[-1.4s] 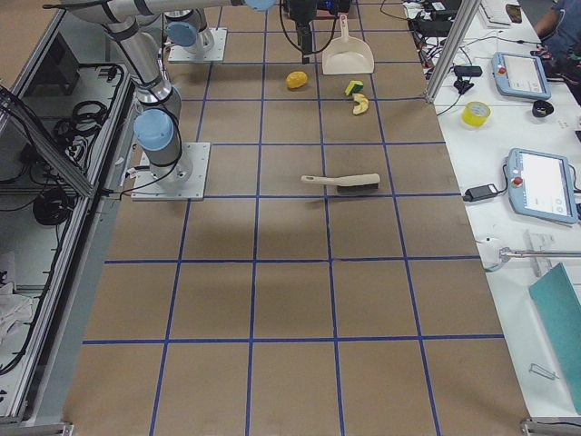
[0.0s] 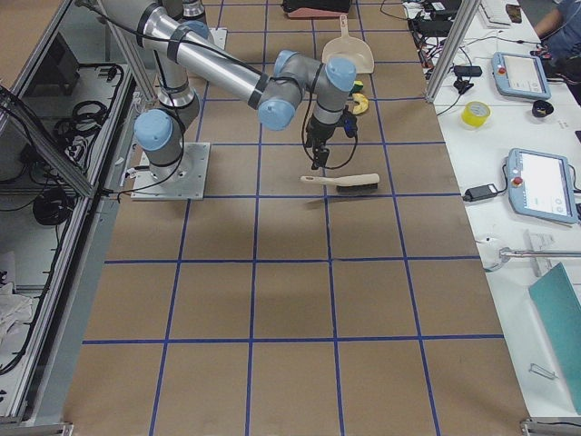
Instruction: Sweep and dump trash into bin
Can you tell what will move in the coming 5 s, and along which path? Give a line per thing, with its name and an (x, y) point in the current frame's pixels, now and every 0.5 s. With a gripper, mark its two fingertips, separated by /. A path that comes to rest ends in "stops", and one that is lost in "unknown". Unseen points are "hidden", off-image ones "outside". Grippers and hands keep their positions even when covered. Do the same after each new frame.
beige hand brush: (349, 183) (349, 183) (349, 183) (348, 175) (348, 160) (344, 133) (343, 112) (345, 94) (346, 79) stops
curved bread piece: (360, 104) (360, 104) (360, 104) (360, 104) (360, 104) (360, 104) (360, 100) (360, 94) (360, 90) (360, 90) (359, 85)
robot's left gripper: outside outside/(329, 4) (355, 12)/(336, 17) (357, 23)/(339, 27) (353, 30)/(337, 34) (349, 32)/(341, 34) (348, 34)/(342, 35) stops
robot's right gripper: (308, 147)/(314, 167) (308, 169)/(313, 189) (308, 178)/(311, 190) (309, 181)/(310, 188) (308, 161)/(309, 167) (303, 131)/(304, 135) (311, 110)/(312, 113) (311, 98)/(312, 102) (310, 76)/(311, 79) (310, 76)/(311, 79) (320, 89)/(321, 91)

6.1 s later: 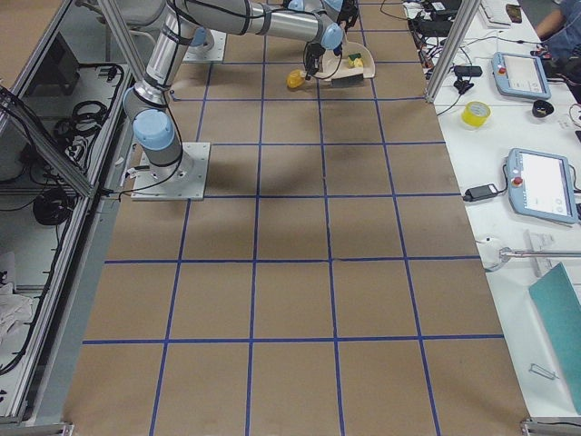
beige hand brush: (340, 78) (342, 74) (343, 69) (324, 79) (300, 88) (280, 87) (286, 80) (295, 74) (300, 71) (305, 68) (319, 80)
beige dustpan: (349, 59) (347, 57) (346, 55) (329, 53) (314, 51) (308, 51) (307, 51) (308, 50) (311, 49) (313, 47) (315, 46)
orange-yellow lump: (296, 79) (296, 79) (296, 78) (296, 78) (296, 78) (297, 77) (298, 72) (300, 65) (303, 60) (306, 54) hidden
yellow-green sponge: (355, 59) (353, 56) (351, 53) (335, 50) (320, 48) (315, 48) (314, 48) (315, 47) (317, 45) (319, 43) hidden
curved bread piece: (357, 64) (353, 61) (349, 58) (331, 56) (315, 55) (309, 55) (307, 54) (309, 53) (311, 52) (314, 50) hidden
robot's left gripper: (345, 37)/(338, 38) (345, 36)/(339, 37) (345, 33)/(338, 34) (330, 29)/(324, 29) (314, 28)/(308, 27) (310, 27)/(303, 27) (311, 28)/(304, 28) (311, 28)/(304, 28) (312, 25)/(306, 25) (316, 22)/(309, 23) (316, 21)/(310, 21)
robot's right gripper: (306, 78)/(307, 81) (303, 66)/(304, 70) (308, 66)/(310, 70) (291, 71)/(291, 75) (260, 82)/(259, 85) (240, 75)/(238, 78) (252, 70)/(250, 74) (267, 49)/(265, 54) (270, 47)/(269, 51) (272, 56)/(271, 60) (283, 61)/(282, 65)

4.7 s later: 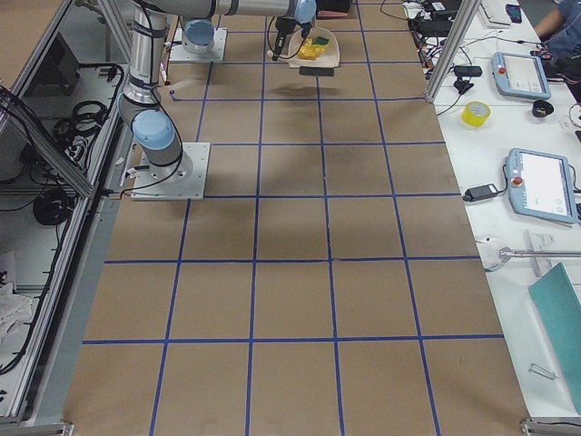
beige hand brush: (308, 66) (330, 93) (350, 119) (351, 141) (352, 163) (353, 185) stops
beige dustpan: (314, 46) (316, 45) (318, 44) (320, 39) (322, 34) (324, 28) hidden hidden hidden hidden hidden
orange-yellow lump: (308, 52) hidden hidden hidden hidden (316, 35) hidden hidden hidden hidden hidden
yellow-green sponge: (320, 42) hidden hidden hidden hidden (328, 23) hidden hidden hidden hidden hidden
curved bread piece: (315, 49) hidden hidden hidden hidden (322, 30) hidden hidden hidden hidden hidden
robot's left gripper: (316, 21)/(310, 22) (316, 21)/(309, 21) (315, 21)/(309, 21) (316, 19)/(310, 20) (317, 17)/(310, 18) (317, 4)/(311, 5) outside outside outside outside outside
robot's right gripper: (275, 58)/(274, 62) (293, 74)/(293, 77) (311, 111)/(310, 116) (314, 155)/(315, 161) (317, 176)/(318, 182) (313, 181)/(313, 187) (311, 183)/(312, 189) (312, 177)/(314, 193) (317, 167)/(319, 188) (312, 131)/(315, 152) (306, 81)/(308, 99)

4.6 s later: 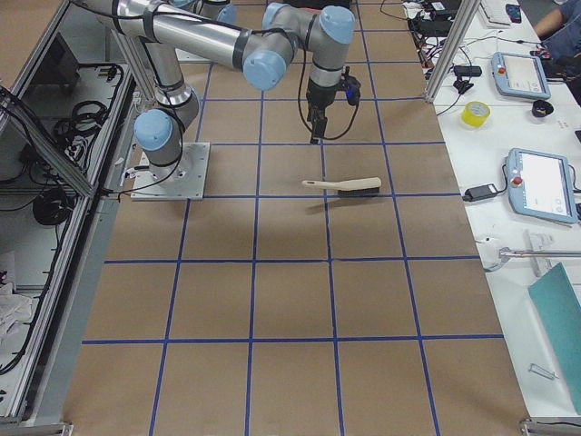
robot's left gripper: outside outside outside outside outside outside outside (354, 2)/(347, 2) (355, 22)/(348, 23) (353, 26)/(346, 26) (355, 24)/(343, 25)
robot's right gripper: (311, 120)/(314, 141) (305, 73)/(307, 91) (303, 49)/(305, 66) stops

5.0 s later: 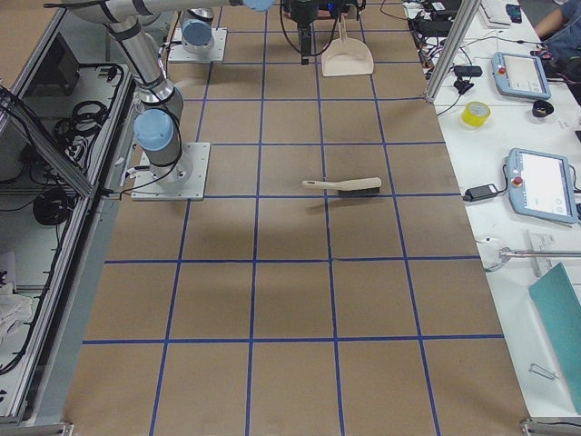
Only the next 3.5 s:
robot's left gripper: (356, 23)/(342, 24) (358, 12)/(339, 14) outside outside outside outside stops

